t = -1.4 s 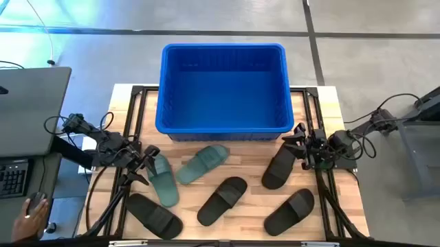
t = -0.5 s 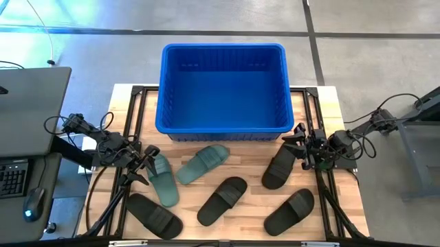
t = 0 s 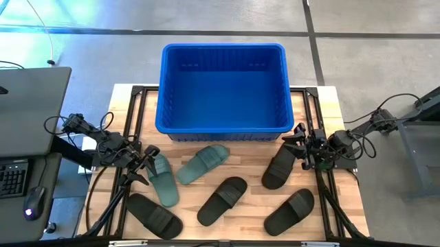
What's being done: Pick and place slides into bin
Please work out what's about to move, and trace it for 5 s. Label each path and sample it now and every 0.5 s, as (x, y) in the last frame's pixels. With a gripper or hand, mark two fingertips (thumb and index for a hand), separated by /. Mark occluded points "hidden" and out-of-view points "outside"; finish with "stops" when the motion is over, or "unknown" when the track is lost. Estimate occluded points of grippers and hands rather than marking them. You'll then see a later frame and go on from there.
robot's left gripper: (156, 178)/(149, 186) (156, 178)/(149, 186) (157, 177)/(150, 185) (159, 174)/(154, 182) (162, 171)/(156, 179) (162, 170)/(157, 179) (164, 168)/(159, 177) (164, 167)/(160, 176) (164, 166)/(159, 175) (161, 156)/(156, 166) (176, 169)/(171, 178)
robot's right gripper: (283, 145)/(282, 139) (283, 145)/(282, 139) (283, 145)/(282, 139) (283, 145)/(282, 139) (283, 145)/(282, 139) (283, 145)/(282, 139) (283, 145)/(282, 139) (283, 145)/(282, 139) (283, 148)/(282, 141) (282, 148)/(281, 141) (256, 157)/(256, 150)

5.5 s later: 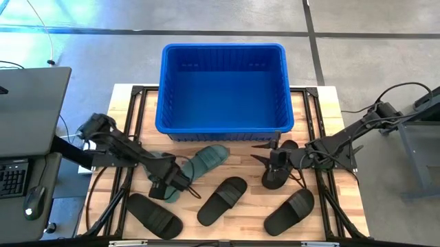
green slide sandal: (162, 178) (160, 178) (161, 177) (162, 181) (169, 191) (188, 169) (203, 117) (210, 82) (210, 84) (208, 90) (208, 94)
robot's left gripper: (164, 174)/(162, 183) (165, 171)/(163, 180) (154, 163)/(155, 171) (154, 170)/(154, 170) (172, 182)/(172, 182) (190, 162)/(190, 162) (195, 95)/(195, 95) (206, 64)/(206, 64) (202, 71)/(202, 71) (205, 79)/(205, 82) (210, 82)/(210, 89)

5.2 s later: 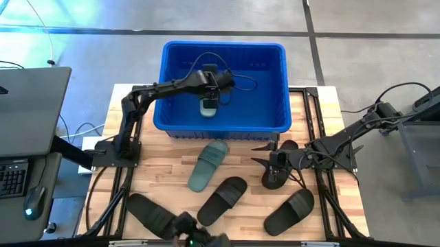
green slide sandal: (208, 165) (208, 165) (208, 165) (208, 165) (208, 165) (208, 165) (208, 165) (209, 165) (212, 155) (215, 142) (192, 96)
robot's left gripper: (211, 81)/(211, 88) (212, 95)/(210, 102) (219, 134)/(215, 141) (190, 138)/(187, 145) (201, 157)/(199, 164) (209, 158)/(207, 164) (212, 155)/(211, 161) (212, 154)/(211, 155) (222, 164)/(222, 165) (216, 136)/(216, 136) (192, 82)/(192, 82)
robot's right gripper: (251, 158)/(251, 151) (251, 159)/(252, 151) (262, 164)/(263, 158) (264, 168)/(265, 162) (261, 167)/(261, 161) stops

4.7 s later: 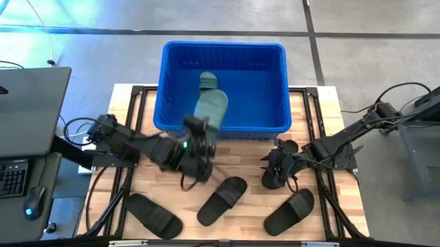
green slide sandal: (208, 119) (181, 80) (193, 82) (186, 85) (187, 87) stops
black slide sandal: (280, 165) (280, 165) (280, 165) (280, 165) (280, 165) (280, 165) (280, 165) (280, 165) (282, 163) (285, 158) (287, 155)
human hand: outside outside (157, 242)/(152, 228) (148, 235)/(142, 222) (152, 240)/(146, 228) (159, 245)/(151, 237) outside outside outside outside outside
robot's left gripper: (208, 114)/(208, 114) (180, 69)/(180, 69) (193, 70)/(193, 70) (186, 76)/(186, 77) (187, 76)/(188, 82) (197, 77)/(196, 85) (212, 81)/(211, 88) (211, 85)/(210, 90) stops
robot's right gripper: (260, 168)/(260, 161) (260, 168)/(260, 161) (260, 168)/(260, 161) (260, 167)/(260, 161) (259, 164)/(260, 157) (259, 162)/(260, 156) (263, 181)/(263, 175) (272, 178)/(272, 172) (276, 172)/(276, 167) (279, 171)/(280, 166) (281, 164)/(282, 160)

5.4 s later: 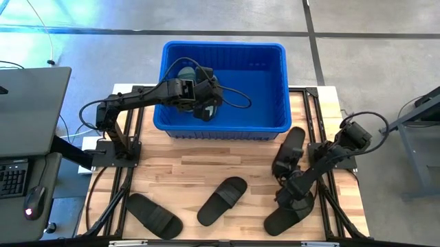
black slide sandal: (289, 153) (282, 165) (275, 176) (265, 179) (257, 148) (258, 109) (260, 95) (259, 96) stops
robot's left gripper: (211, 86)/(211, 91) (211, 86)/(211, 91) (212, 86)/(211, 92) (212, 86)/(211, 92) (206, 77)/(206, 83) (203, 77)/(203, 82) (198, 80)/(198, 85) (199, 80)/(199, 86) (200, 83)/(200, 89) (201, 85)/(201, 91) (204, 91)/(203, 96)
robot's right gripper: (284, 160)/(285, 156) (288, 156)/(288, 156) (273, 169)/(273, 169) (264, 180)/(264, 180) (265, 155)/(265, 155) (260, 101)/(260, 101) (268, 89)/(268, 89) (251, 95)/(251, 95) (256, 92)/(256, 92) (258, 95)/(259, 93) (256, 103)/(258, 95)

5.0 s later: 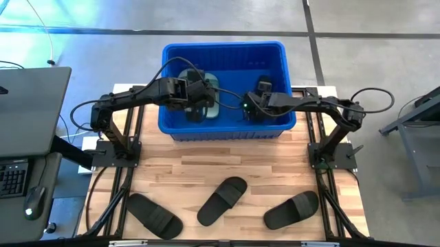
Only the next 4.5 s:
black slide sandal: (222, 201) (222, 201) (222, 201) (222, 201) (222, 201) (221, 201) (220, 203) (219, 206) (219, 205) (217, 188)
robot's left gripper: (204, 91)/(203, 96) (207, 130)/(205, 136) (201, 161)/(199, 167) (207, 185)/(206, 190) (211, 187)/(211, 192) (215, 191)/(215, 196) (216, 192)/(216, 197) (216, 192)/(216, 197) (216, 192)/(216, 197) (208, 183)/(208, 188)
robot's right gripper: (256, 103)/(258, 95) (249, 105)/(250, 97) (246, 150)/(245, 141) (251, 185)/(248, 179) (244, 194)/(240, 188) (242, 192)/(238, 186) (235, 194)/(231, 189) (235, 206)/(231, 203) (233, 210)/(232, 209) (230, 188)/(230, 188)

